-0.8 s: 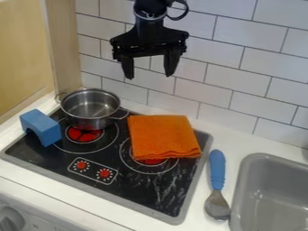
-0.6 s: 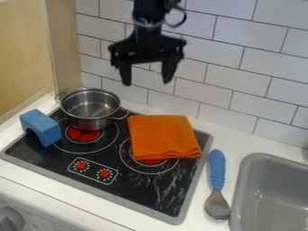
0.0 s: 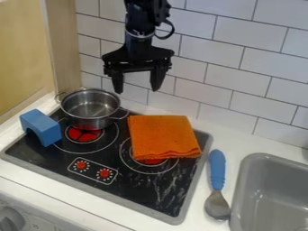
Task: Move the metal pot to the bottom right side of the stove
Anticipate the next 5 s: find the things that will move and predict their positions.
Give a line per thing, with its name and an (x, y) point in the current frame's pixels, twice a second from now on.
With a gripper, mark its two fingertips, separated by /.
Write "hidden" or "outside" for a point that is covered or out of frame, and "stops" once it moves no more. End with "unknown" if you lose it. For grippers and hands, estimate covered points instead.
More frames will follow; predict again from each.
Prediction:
metal pot: (91, 109) (91, 109) (91, 109) (89, 111) (82, 112) (82, 109) (81, 102) (89, 91) (105, 94) (117, 117) (124, 139)
black robot gripper: (119, 94)/(155, 91) (105, 98)/(140, 97) (103, 109)/(137, 108) (109, 114)/(131, 115) (106, 114)/(124, 115) (106, 107)/(123, 108) (106, 98)/(122, 98) (115, 86)/(134, 86) (134, 88)/(154, 90) (147, 113)/(168, 115) (154, 138)/(175, 141)

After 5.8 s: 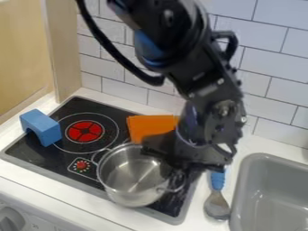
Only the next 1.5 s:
black robot gripper: (165, 177)/(187, 183) (158, 180)/(192, 187) (152, 173)/(198, 180) (150, 151)/(202, 158)

